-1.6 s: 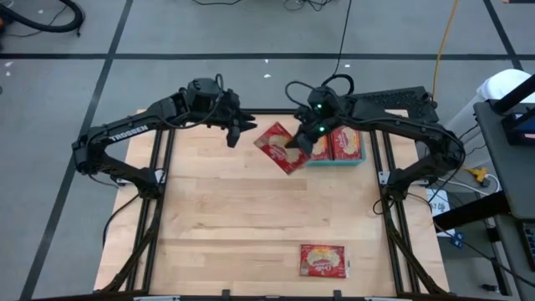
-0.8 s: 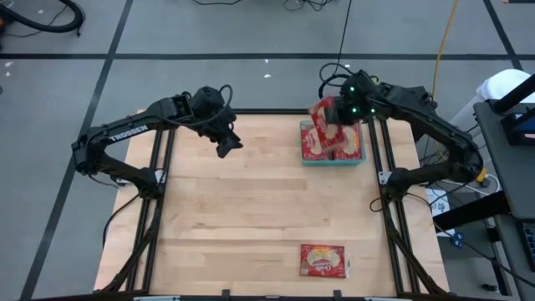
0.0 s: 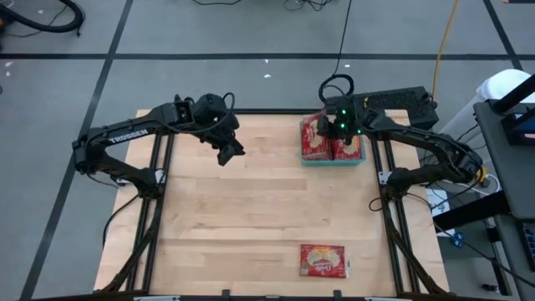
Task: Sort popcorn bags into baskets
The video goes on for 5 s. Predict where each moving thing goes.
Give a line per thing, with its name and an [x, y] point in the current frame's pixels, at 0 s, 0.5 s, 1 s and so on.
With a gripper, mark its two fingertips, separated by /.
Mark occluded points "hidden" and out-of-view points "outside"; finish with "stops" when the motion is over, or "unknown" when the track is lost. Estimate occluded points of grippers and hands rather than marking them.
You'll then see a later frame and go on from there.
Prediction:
robot's left gripper: [243, 148]/[244, 153] [243, 147]/[244, 152] [245, 140]/[246, 145] [245, 138]/[246, 143] [246, 137]/[248, 141] [245, 133]/[247, 138] [246, 131]/[248, 136] [246, 133]/[248, 138] [244, 136]/[246, 141] [242, 146]/[244, 151] [244, 161]/[246, 167]
robot's right gripper: [316, 132]/[317, 132] [317, 136]/[318, 136] [315, 136]/[320, 138] [318, 136]/[322, 137] [318, 134]/[323, 134] [323, 123]/[331, 124] [320, 130]/[321, 130] [322, 132]/[322, 132] [324, 195]/[324, 195] [312, 233]/[313, 226] [312, 244]/[308, 236]

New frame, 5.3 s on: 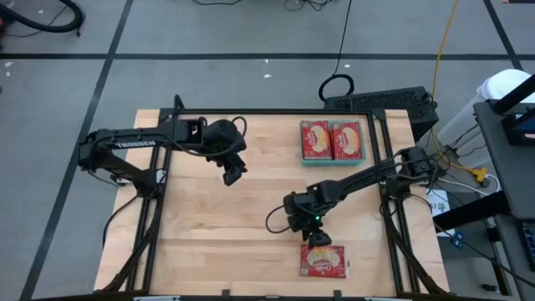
red popcorn bag: [324, 261] [326, 263] [328, 265] [323, 252] [312, 222] [307, 210] [304, 203] [296, 189] [286, 173] [278, 161] [280, 162]
robot's left gripper: [244, 165]/[246, 170] [244, 164]/[247, 170] [244, 161]/[247, 166] [250, 166]/[254, 170] [267, 189]/[275, 200] [290, 199]/[297, 209] [296, 194]/[296, 195] [279, 182]/[279, 182] [267, 161]/[267, 161] [265, 152]/[265, 152] [266, 153]/[266, 153]
robot's right gripper: [309, 248]/[304, 241] [307, 251]/[301, 245] [307, 254]/[305, 252] [305, 240]/[305, 240] [301, 206]/[301, 206] [302, 188]/[302, 188] [302, 187]/[302, 187] [302, 168]/[303, 163] [298, 160]/[301, 153] [293, 161]/[296, 154] [290, 164]/[292, 157]

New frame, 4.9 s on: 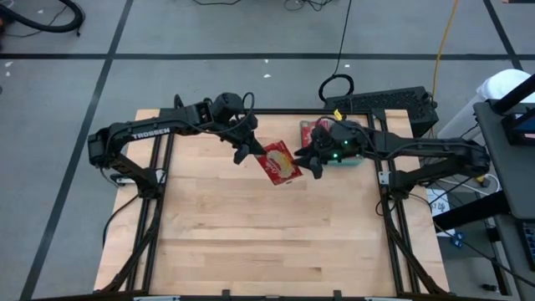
red popcorn bag: [278, 163] [287, 160] [296, 156] [307, 147] [321, 129] [337, 126] [345, 129] [348, 130] [350, 132] [351, 134] [345, 137]
robot's left gripper: [265, 153]/[265, 153] [267, 154]/[267, 154] [275, 143]/[276, 148] [270, 127]/[275, 134] [269, 125]/[273, 131] [268, 125]/[272, 131] [268, 125]/[272, 131] [268, 126]/[272, 132] [267, 127]/[270, 134] [266, 125]/[269, 131] [264, 120]/[268, 126]
robot's right gripper: [292, 161]/[294, 154] [287, 166]/[288, 162] [292, 161]/[292, 161] [314, 151]/[314, 151] [325, 132]/[325, 132] [341, 122]/[342, 123] [355, 135]/[355, 135] [354, 132]/[354, 132] [354, 131]/[355, 131] [354, 133]/[355, 133] [356, 133]/[358, 134]

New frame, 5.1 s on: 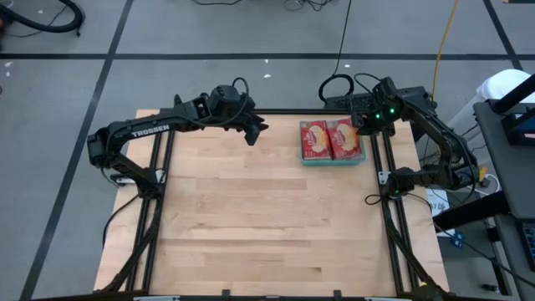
robot's left gripper: [263, 120]/[267, 126] [263, 120]/[267, 126] [263, 120]/[267, 126] [264, 122]/[267, 128] [265, 125]/[268, 131] [263, 128]/[266, 135] [263, 126]/[266, 133] [256, 126]/[257, 129] [260, 146]/[260, 147] [249, 154]/[249, 154] [243, 161]/[243, 162]
robot's right gripper: [356, 133]/[358, 134] [339, 128]/[341, 128] [347, 133]/[347, 133] [351, 131]/[351, 131] [346, 135]/[347, 135] [350, 136]/[350, 136] [343, 122]/[343, 122] [336, 111]/[336, 111] [328, 124]/[328, 124] [327, 143]/[327, 143] [328, 164]/[328, 164]

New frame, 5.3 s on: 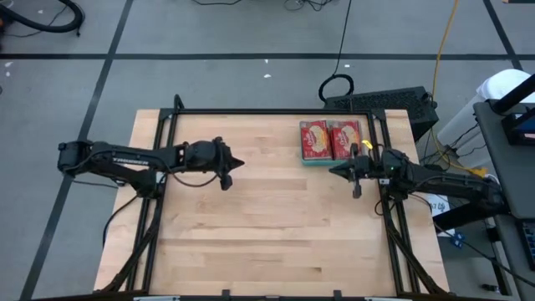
robot's left gripper: [244, 163]/[244, 163] [239, 163]/[239, 164] [237, 161]/[237, 162] [235, 161]/[235, 162] [228, 164]/[228, 164] [219, 165]/[219, 165] [213, 163]/[213, 163] [210, 169]/[210, 169] [210, 175]/[210, 175] stops

